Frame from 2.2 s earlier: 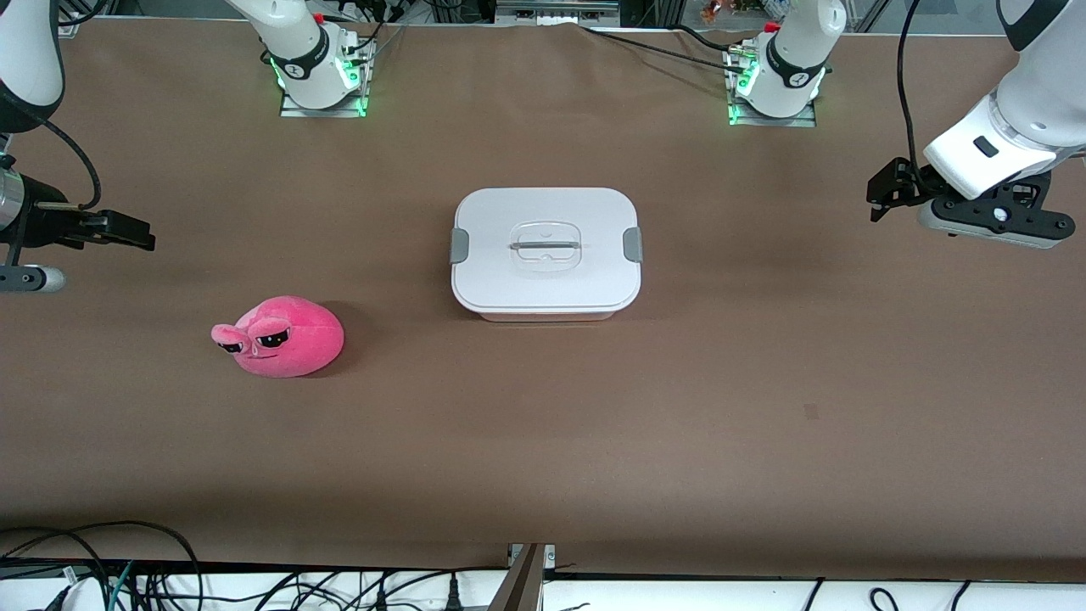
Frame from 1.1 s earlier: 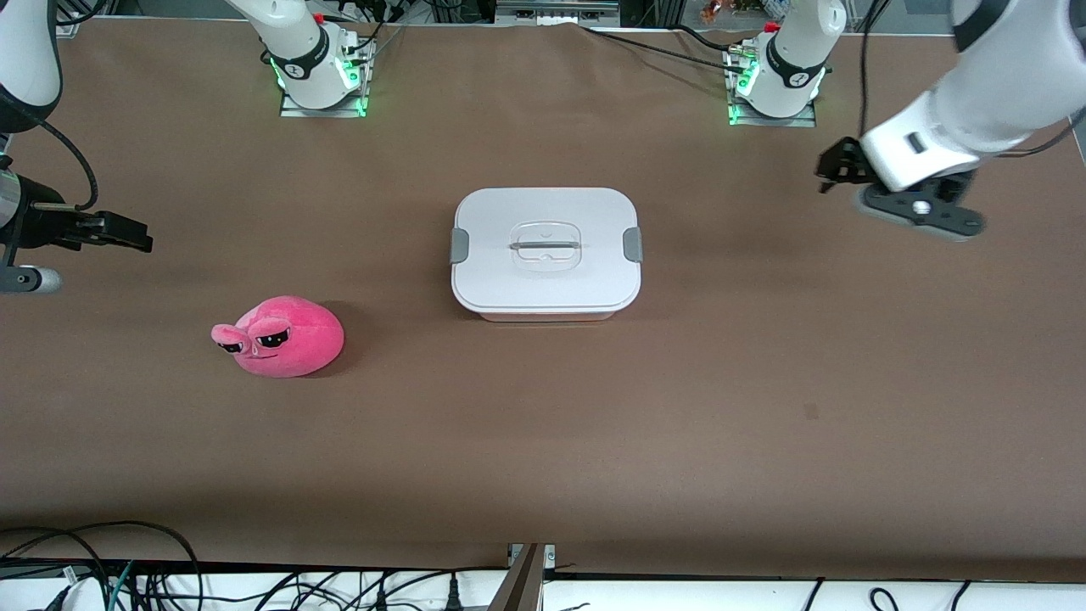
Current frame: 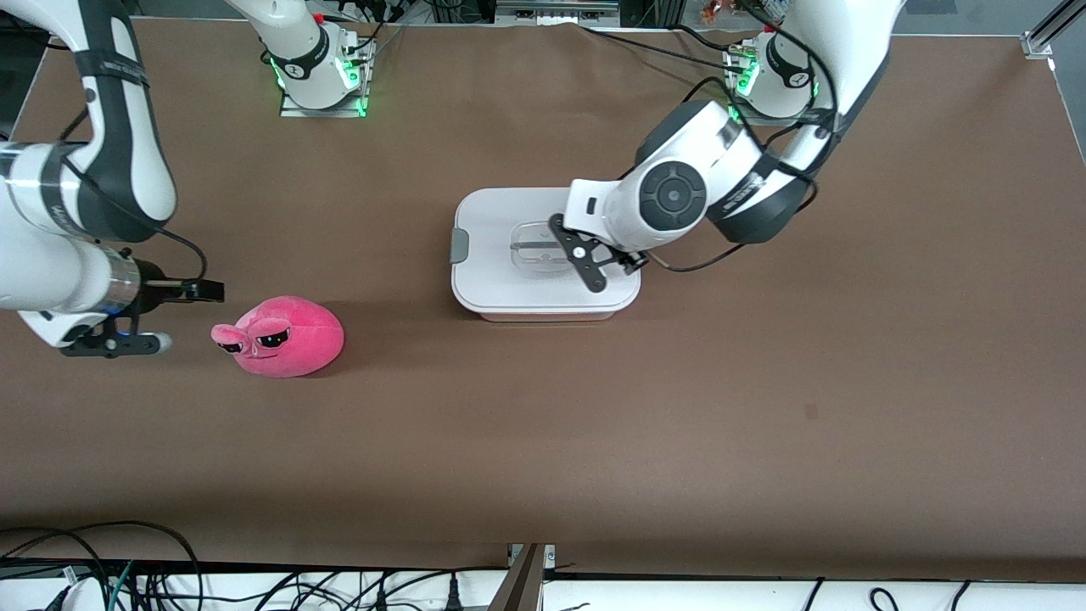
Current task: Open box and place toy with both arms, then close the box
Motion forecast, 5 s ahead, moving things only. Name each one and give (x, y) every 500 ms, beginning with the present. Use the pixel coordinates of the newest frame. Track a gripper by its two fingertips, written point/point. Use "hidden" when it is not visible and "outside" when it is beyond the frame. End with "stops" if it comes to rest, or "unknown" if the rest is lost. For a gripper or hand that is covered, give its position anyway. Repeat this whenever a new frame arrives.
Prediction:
white box lid: (546, 249) (546, 249) (546, 249) (547, 241) (548, 227) (627, 216) (727, 236) (812, 265) (806, 287) stops
pink plush toy: (282, 336) (282, 336) (282, 336) (283, 338) (285, 342) (285, 344) (297, 335) (316, 317) (355, 262) (405, 241) (438, 236)
robot's left gripper: (588, 213)/(616, 256) (548, 215)/(567, 260) (555, 237)/(554, 261) (554, 247)/(554, 251) (553, 231)/(553, 234) (618, 188)/(618, 192) (752, 240)/(752, 244) (830, 267)/(831, 271) (821, 285)/(822, 289) stops
robot's right gripper: (164, 296)/(219, 296) (198, 302)/(249, 300) (215, 309)/(265, 306) (221, 322)/(270, 319) (235, 335)/(276, 332) (257, 339)/(262, 338) (260, 340)/(263, 340) (286, 310)/(289, 309) (331, 253)/(334, 251) (398, 224)/(402, 221) (439, 221)/(442, 219)

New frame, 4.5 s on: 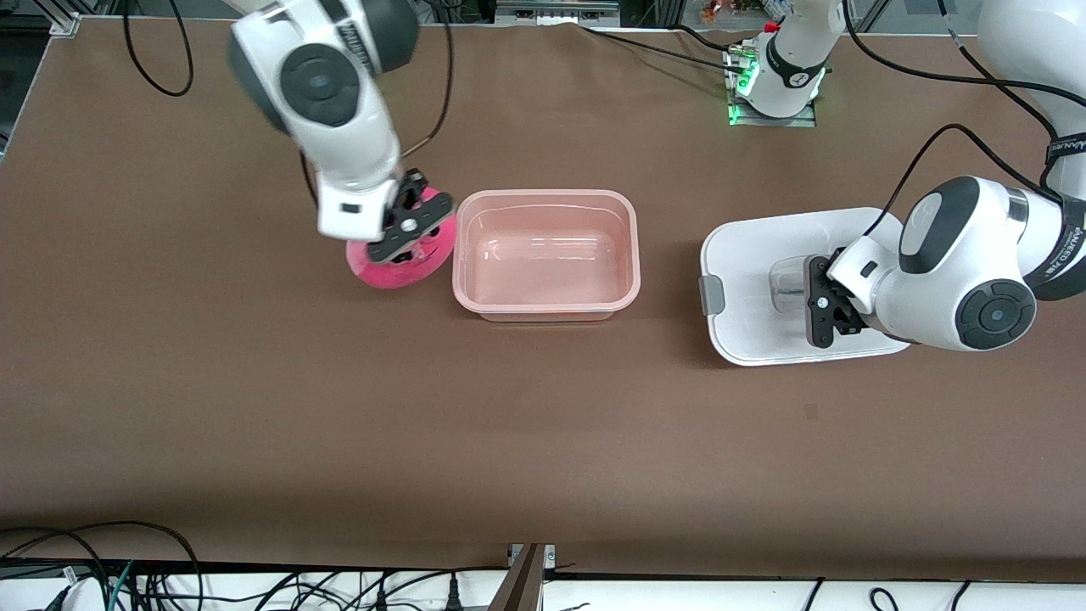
white box lid: (806, 287) (805, 287) (804, 287) (801, 286) (796, 285) (725, 274) (646, 261) (567, 248) (552, 247) stops
pink plush toy: (402, 241) (435, 237) (468, 233) (497, 242) (519, 264) hidden hidden hidden hidden hidden hidden
robot's left gripper: (822, 286)/(822, 289) (820, 285)/(820, 289) (820, 285)/(820, 289) (818, 286)/(818, 289) (814, 286)/(815, 289) (729, 259)/(728, 263) (602, 228)/(602, 232) (568, 241)/(568, 245) (560, 243)/(560, 246) (559, 247)/(559, 250) (553, 240)/(553, 244)
robot's right gripper: (393, 225)/(396, 223) (436, 221)/(438, 218) (481, 230)/(495, 217) (488, 202)/(535, 172) (422, 223)/(481, 198) (224, 295)/(293, 290) (134, 306)/(201, 312) (78, 282)/(144, 291) (53, 253)/(120, 261) (59, 216)/(125, 223) (84, 218)/(148, 224)

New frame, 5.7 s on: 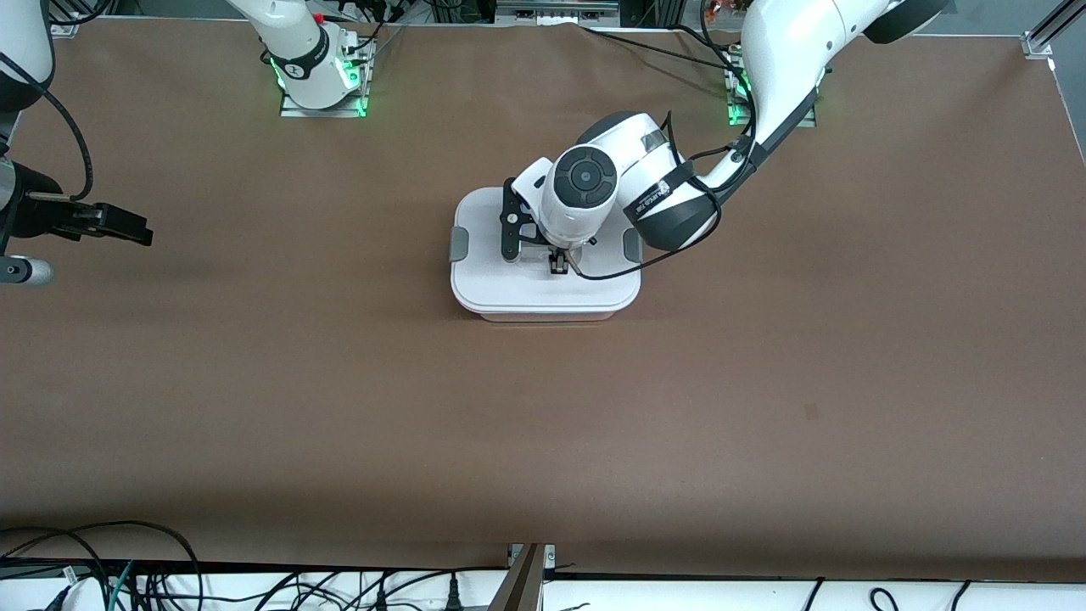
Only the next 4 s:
robot's left gripper: (555, 246)/(554, 249) (554, 245)/(554, 253) (567, 209)/(573, 252) (667, 172)/(690, 225) (793, 173)/(837, 222) (880, 204)/(945, 245) (940, 207)/(1013, 227) (932, 210)/(1005, 216) (932, 219)/(1005, 225)

